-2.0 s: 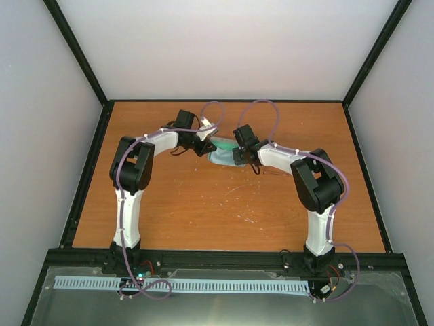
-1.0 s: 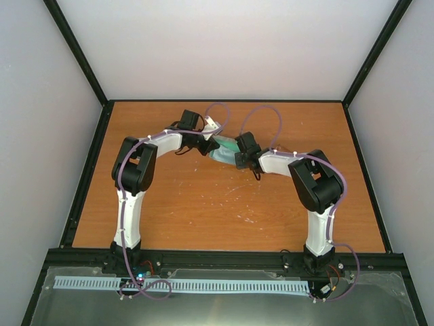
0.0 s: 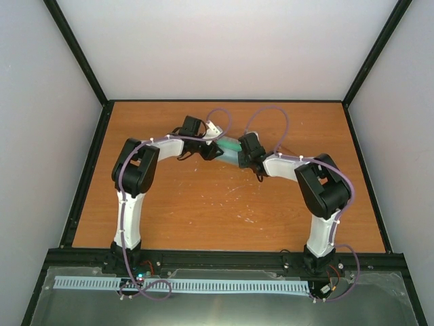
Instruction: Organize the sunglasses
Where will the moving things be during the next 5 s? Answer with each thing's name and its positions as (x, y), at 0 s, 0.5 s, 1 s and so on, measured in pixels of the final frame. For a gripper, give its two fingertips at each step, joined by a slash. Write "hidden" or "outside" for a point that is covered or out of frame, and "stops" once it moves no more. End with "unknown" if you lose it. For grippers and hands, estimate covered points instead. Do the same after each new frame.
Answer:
translucent orange sunglasses: (279, 165) (279, 165) (279, 165) (279, 165) (278, 163) (276, 161) (273, 160) (273, 160) (273, 160) (272, 159) (270, 157)
robot's left gripper: (217, 147)/(223, 153) (210, 146)/(220, 156) (198, 140)/(208, 151) (192, 144)/(203, 154) (192, 144)/(203, 154) (192, 145)/(203, 154) (188, 144)/(198, 154) stops
robot's right gripper: (246, 155)/(251, 155) (253, 148)/(259, 148) (286, 155)/(286, 155) (279, 166)/(279, 166) (265, 165)/(265, 165) (259, 154)/(268, 155) (261, 154)/(272, 145) (269, 157)/(273, 145) (265, 166)/(267, 154) (264, 165)/(266, 154) (260, 159)/(261, 148)

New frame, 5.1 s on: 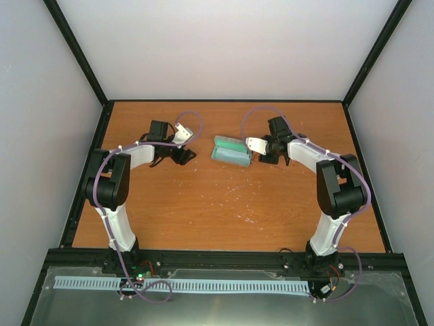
translucent orange sunglasses: (270, 157) (268, 156) (267, 157) (266, 159) (267, 158) (268, 154) (258, 153) (245, 152) (241, 150) (237, 148) (239, 132)
robot's left gripper: (185, 145)/(195, 155) (185, 145)/(195, 155) (184, 146)/(194, 156) (184, 147)/(194, 156) (184, 150)/(194, 159) (184, 150)/(194, 159) (192, 135)/(198, 142) (207, 127)/(211, 135) (228, 142)/(230, 151) (218, 143)/(223, 154) (217, 161)/(218, 166)
robot's right gripper: (260, 158)/(262, 146) (259, 156)/(259, 144) (258, 154)/(258, 148) (259, 151)/(259, 149) (262, 157)/(262, 152) (264, 159)/(265, 156) (261, 136)/(262, 134) (240, 143)/(242, 142) (225, 147)/(226, 146) (233, 142)/(234, 142) (237, 123)/(238, 123)

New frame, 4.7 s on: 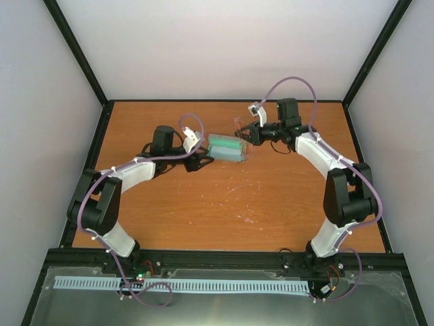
translucent orange sunglasses: (239, 140) (237, 132) (228, 144) (236, 163) (244, 163) (258, 168) (267, 173) stops
robot's left gripper: (209, 152)/(214, 159) (222, 159)/(223, 164) (226, 156)/(226, 161) (229, 145)/(230, 155) (200, 129)/(205, 139) (199, 139)/(205, 148) (199, 142)/(205, 151) stops
robot's right gripper: (236, 134)/(237, 133) (236, 125)/(237, 124) (223, 142)/(224, 142) (225, 163)/(226, 162) (238, 156)/(239, 156) (263, 172)/(265, 172) (265, 170)/(272, 169) (268, 164)/(276, 162) (262, 172)/(275, 171) (257, 176)/(273, 174) (259, 177)/(273, 174)

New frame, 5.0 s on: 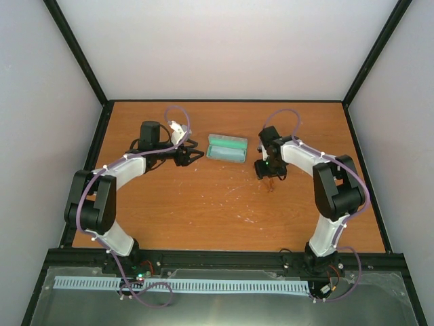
translucent orange sunglasses: (269, 175) (269, 175) (268, 169) (266, 162) (264, 162) (262, 162) (255, 158) (246, 155) (238, 151) (235, 152) (235, 152)
robot's left gripper: (198, 145)/(204, 154) (198, 145)/(204, 154) (197, 130)/(203, 136) (200, 122)/(206, 125) (209, 132)/(214, 135) (212, 144)/(216, 148) (211, 148)/(216, 151) (215, 153)/(219, 156) stops
robot's right gripper: (259, 177)/(273, 175) (263, 177)/(269, 176) (263, 167)/(267, 167) (261, 163)/(266, 163) (258, 157)/(262, 158) (258, 163)/(262, 163) (252, 158)/(255, 159) (242, 156)/(245, 158) (235, 150)/(237, 152) stops

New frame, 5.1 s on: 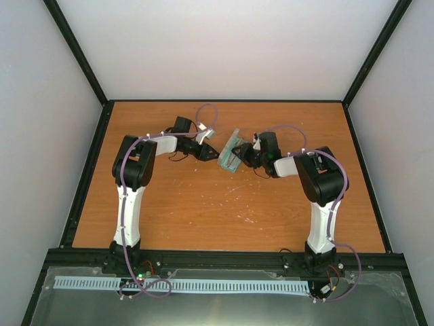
robot's left gripper: (216, 154)/(220, 156) (216, 154)/(220, 156) (216, 154)/(220, 157) (215, 154)/(219, 156) (216, 154)/(220, 157) (216, 148)/(220, 151) (221, 145)/(224, 148) (225, 144)/(229, 147) (232, 145)/(235, 148) (224, 142)/(233, 151) (161, 127)/(180, 136)
robot's right gripper: (232, 150)/(237, 155) (235, 151)/(241, 155) (237, 154)/(242, 157) (235, 152)/(240, 155) (236, 150)/(237, 151) (248, 149)/(248, 149) (242, 152)/(242, 152) (241, 152)/(241, 152) (238, 154)/(238, 154) (241, 150)/(244, 151) (265, 146)/(286, 148)

